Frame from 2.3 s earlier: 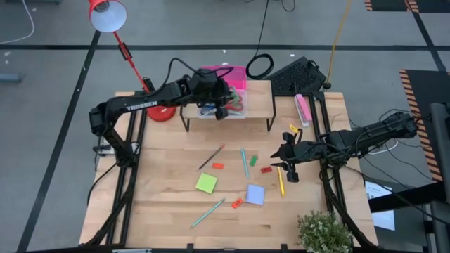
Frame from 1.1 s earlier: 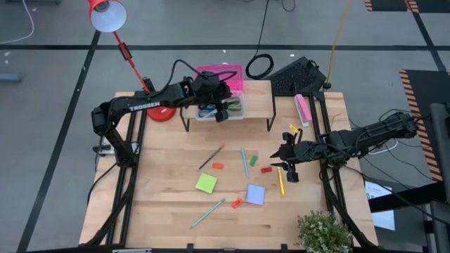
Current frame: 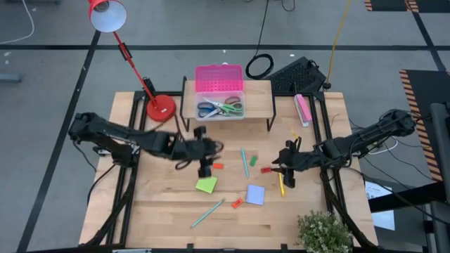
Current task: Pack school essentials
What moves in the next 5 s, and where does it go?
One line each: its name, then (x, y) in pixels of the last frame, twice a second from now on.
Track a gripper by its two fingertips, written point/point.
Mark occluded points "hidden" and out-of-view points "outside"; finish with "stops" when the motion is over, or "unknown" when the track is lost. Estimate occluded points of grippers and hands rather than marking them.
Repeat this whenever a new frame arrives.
yellow pen: (281, 181) (281, 181) (281, 181) (280, 180) (279, 179) (275, 176) (262, 167) (241, 129) (230, 110) (222, 99) (220, 99)
robot's left gripper: (220, 148)/(221, 157) (219, 174)/(219, 183) (220, 174)/(220, 183) (220, 172)/(221, 182) (220, 172)/(221, 182) (220, 172)/(221, 182) (218, 175)/(218, 184) (216, 179)/(216, 189) stops
robot's right gripper: (271, 170)/(272, 164) (278, 186)/(280, 181) (280, 186)/(283, 181) (280, 185)/(282, 178) (283, 181)/(283, 178) (282, 180)/(283, 178) (261, 168)/(262, 167) (241, 131)/(241, 129) (220, 106)/(221, 104) (224, 98)/(224, 97) (225, 99)/(226, 92)

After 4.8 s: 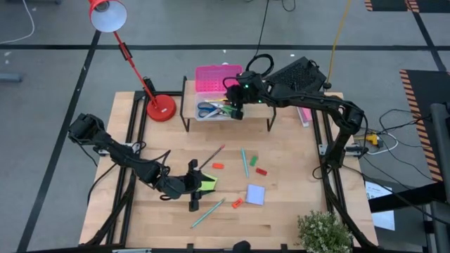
robot's left gripper: (215, 182)/(215, 191) (213, 182)/(213, 191) (205, 203)/(205, 213) (204, 212)/(207, 221) (203, 209)/(206, 215) (202, 209)/(203, 211) (205, 206)/(205, 206) (211, 191)/(211, 192) (213, 216)/(214, 222) (214, 210)/(216, 218) (213, 209)/(213, 210)
robot's right gripper: (224, 100)/(224, 95) (237, 113)/(238, 105) (259, 169)/(258, 160) (261, 173)/(260, 165) stops

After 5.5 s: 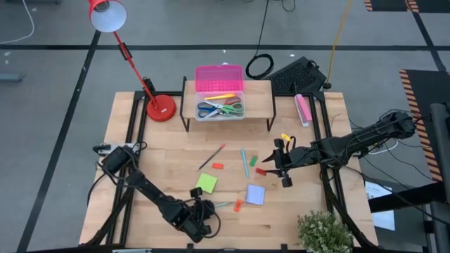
mint green pencil: (210, 207) (214, 202) (217, 183) (221, 135) (218, 103) (217, 98) stops
robot's left gripper: (213, 206)/(213, 207) (217, 201)/(217, 202) (222, 180)/(222, 181) (223, 133)/(224, 134) (222, 100)/(222, 101) (222, 96)/(222, 97) (219, 91)/(220, 96) (214, 100)/(215, 105) (209, 128)/(210, 133) (208, 135)/(209, 139) (208, 134)/(209, 139)
robot's right gripper: (263, 171)/(262, 162) (264, 171)/(262, 162) (264, 171)/(263, 162) (265, 171)/(264, 163) (265, 171)/(264, 163) (266, 171)/(265, 163) (266, 171)/(265, 163) (263, 169)/(263, 161) (246, 168)/(247, 160) (242, 162)/(244, 156) (242, 162)/(245, 157)

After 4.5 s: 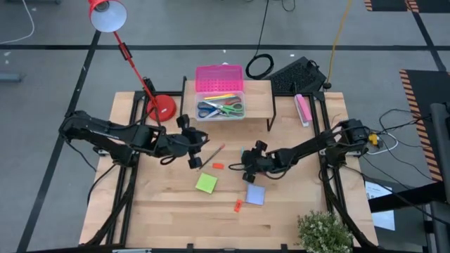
light blue pen: (245, 163) (246, 163) (246, 162) (245, 160) (245, 156) (251, 152) (256, 148) (257, 148) (257, 151) (243, 141) (220, 109)
robot's left gripper: (208, 135)/(209, 139) (208, 134)/(209, 139) (209, 134)/(210, 139) (210, 134)/(211, 138) (213, 134)/(214, 139) (226, 141)/(227, 151) (245, 140)/(246, 155) (264, 147)/(265, 161) (266, 151)/(267, 155) (257, 147)/(257, 149) (221, 104)/(221, 106)
robot's right gripper: (242, 162)/(244, 156) (242, 162)/(245, 157) (242, 162)/(243, 161) (240, 163)/(240, 162) (245, 157)/(245, 156) (254, 150)/(254, 149) (257, 146)/(257, 145) (258, 148)/(258, 146) (258, 150)/(258, 149) (261, 152)/(261, 145) (267, 153)/(267, 143)

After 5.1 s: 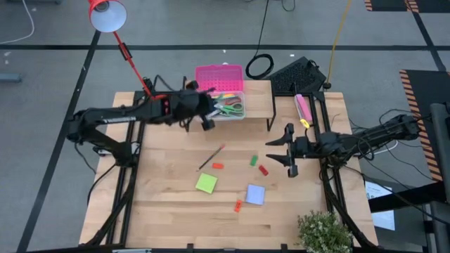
robot's left gripper: (217, 100)/(218, 102) (210, 95)/(210, 96) (208, 94)/(208, 96) (205, 92)/(206, 96) (204, 90)/(206, 96) (202, 130)/(204, 137) (201, 152)/(204, 159) (203, 156)/(207, 163) (206, 158)/(209, 164) (205, 160)/(205, 160) (206, 160)/(206, 160)

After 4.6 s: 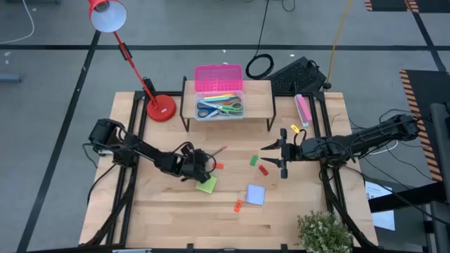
dark pencil with pink eraser: (212, 157) (213, 161) (213, 162) (213, 162) (213, 160) (213, 160) (217, 152) (220, 138) (220, 106) (220, 94) (221, 98)
robot's left gripper: (205, 160)/(205, 160) (207, 160)/(207, 160) (204, 164)/(206, 168) (204, 165)/(205, 167) (204, 163)/(204, 164) (205, 163)/(206, 164) (208, 159)/(208, 160) (210, 143)/(211, 144) (206, 102)/(206, 103) (208, 96)/(209, 97) (208, 93)/(209, 98)

